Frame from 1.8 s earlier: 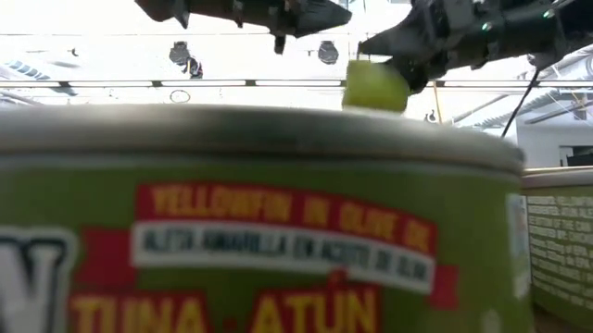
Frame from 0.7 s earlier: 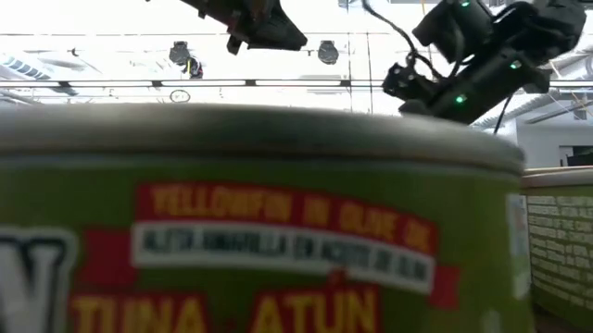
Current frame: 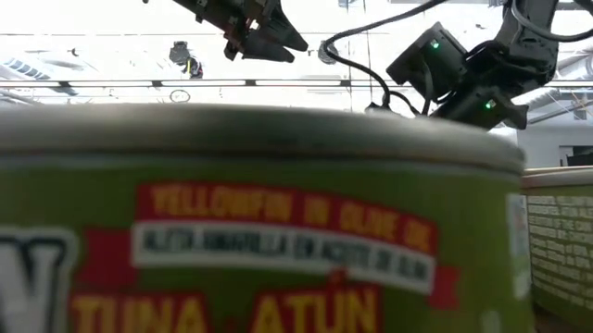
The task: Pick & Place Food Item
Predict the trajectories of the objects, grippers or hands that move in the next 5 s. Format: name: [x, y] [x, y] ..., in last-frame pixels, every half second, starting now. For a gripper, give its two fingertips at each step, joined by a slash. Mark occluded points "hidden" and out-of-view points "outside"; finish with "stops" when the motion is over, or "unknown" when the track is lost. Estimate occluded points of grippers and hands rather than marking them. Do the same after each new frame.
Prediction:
green pear: hidden hidden [338, 105] [337, 83] [338, 63] [339, 43] hidden hidden hidden hidden [312, 0]
robot's left gripper: [295, 59]/[307, 47] [306, 66]/[316, 47] [322, 99]/[337, 82] [341, 94]/[347, 60] [343, 90]/[352, 60] [332, 53]/[338, 15] [313, 12]/outside outside outside outside outside
robot's right gripper: [348, 205]/[363, 203] [345, 142]/[353, 147] [343, 118]/[349, 125] [341, 93]/[341, 103] [340, 90]/[340, 102] [395, 66]/[388, 80] [370, 1]/[369, 18] outside outside outside [312, 0]/[314, 5]

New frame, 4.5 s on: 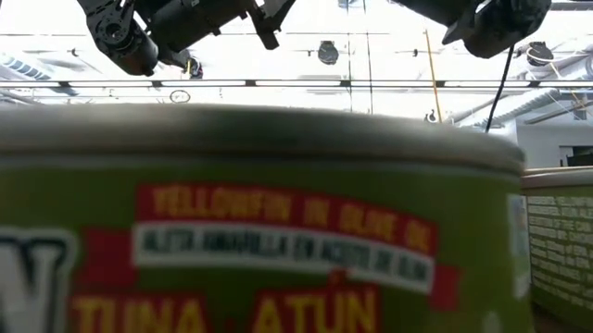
green pear: hidden [312, 0] [358, 72] [365, 91] [350, 103] [340, 110] [338, 106] [340, 110] [343, 114] [361, 86] [394, 71]
robot's left gripper: outside outside [327, 32]/outside [351, 38]/outside [372, 48]/[382, 26] [368, 66]/[375, 55] [370, 64]/[373, 58] [380, 75]/[383, 70] [379, 73]/[379, 73] [364, 38]/[364, 37] [293, 47]/[293, 47]
robot's right gripper: outside [312, 0]/[314, 5] [363, 52]/[356, 59] [368, 82]/[360, 88] [345, 96]/[341, 102] [341, 101]/[338, 105] [340, 98]/[337, 103] [341, 100]/[338, 105] [344, 105]/[340, 109] [358, 86]/[351, 97] [393, 57]/[382, 77]

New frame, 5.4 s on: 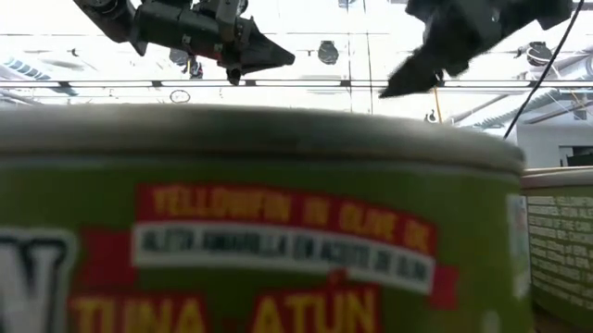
green pear: hidden hidden hidden hidden hidden hidden [341, 117] [357, 86] [364, 56] [371, 26] [373, 18]
robot's left gripper: [295, 59]/[295, 58] [291, 72]/[293, 67] [284, 89]/[293, 70] [284, 91]/[292, 72] [284, 91]/[292, 72] [283, 92]/[292, 74] [285, 89]/[293, 71] [298, 46]/[305, 26] [333, 16]/outside [337, 13]/outside outside
robot's right gripper: [386, 86]/[380, 99] [410, 163]/[403, 153] [399, 195]/[386, 188] [396, 162]/[377, 152] [371, 182]/[355, 171] [362, 189]/[350, 183] [350, 140]/[346, 139] [378, 58]/[379, 72] [384, 32]/[381, 52] [386, 23]/[384, 43] [387, 17]/[385, 38]

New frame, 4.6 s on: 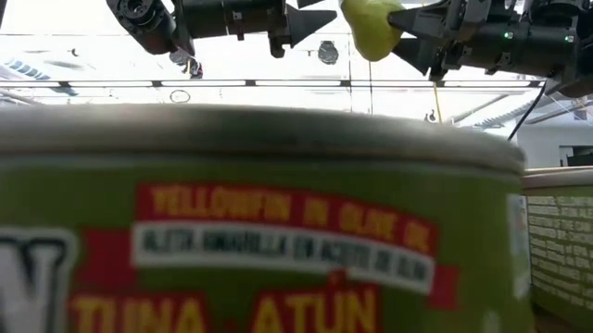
green pear: [372, 20] [373, 18] [374, 16] [375, 14] [360, 19] [336, 28] hidden hidden hidden hidden hidden
robot's left gripper: [336, 10]/outside outside outside outside outside [295, 22]/[295, 22] [250, 112]/[250, 112] [244, 145]/[245, 144] [245, 161]/[248, 160] [244, 138]/[255, 132] [249, 81]/[259, 68]
robot's right gripper: [387, 20]/[384, 41] [388, 16]/[385, 37] [389, 14]/[385, 35] [388, 15]/[385, 36] [389, 12]/[384, 40] [386, 26]/[380, 55] [385, 28]/[380, 57] [385, 28]/[380, 57] [385, 29]/[380, 57] [385, 37]/[379, 64] [423, 114]/[407, 129]

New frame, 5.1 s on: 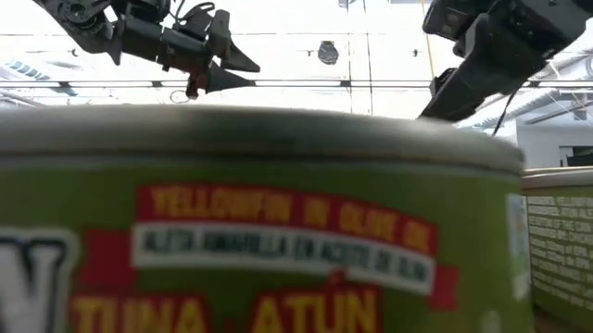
bunch of red grapes: hidden hidden [415, 111] [391, 64] [393, 58] [383, 39] [365, 24] [354, 10] [321, 26] [241, 91] hidden
robot's left gripper: [250, 81]/[260, 67] [260, 85]/[268, 69] [262, 86]/[270, 69] [273, 70]/[280, 52] [343, 67]/[352, 49] [364, 48]/[377, 22] [374, 29]/outside [375, 2]/outside [342, 32]/[343, 30] [242, 117]/[244, 115] [210, 163]/[213, 162]
robot's right gripper: [430, 118]/[414, 134] [455, 218]/[441, 214] [421, 151]/[421, 151] [393, 53]/[393, 53] [403, 68]/[403, 68] [390, 33]/[390, 34] [371, 17]/[371, 17] [373, 14]/[371, 17] outside/[414, 10] outside/[418, 17] outside/[417, 14]

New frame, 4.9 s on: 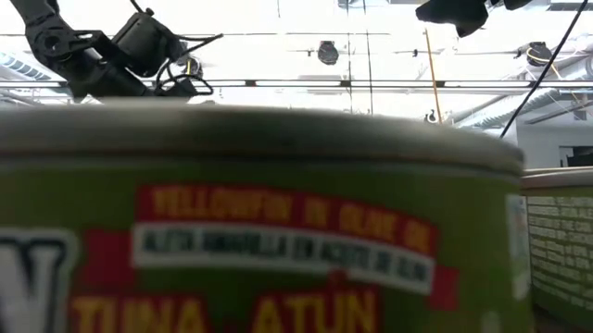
red apple: hidden hidden hidden hidden hidden hidden hidden hidden hidden [374, 82] [355, 10]
robot's left gripper: [214, 158]/[217, 157] [205, 166]/[214, 164] [200, 169]/[218, 165] [223, 128]/[231, 122] [240, 92]/[250, 65] [266, 82]/[265, 44] [321, 156]/[340, 148] [319, 192]/[340, 187] [341, 183]/[351, 178] [370, 75]/[378, 50] [348, 10]/outside
robot's right gripper: outside/[417, 14] outside/[417, 14] outside/[417, 15] [423, 6]/[407, 30] [352, 114]/[346, 124] [350, 160]/[346, 159] [381, 84]/[370, 101] [396, 86]/[382, 102] [398, 83]/[384, 100] [440, 97]/[432, 109] [401, 40]/[398, 64]

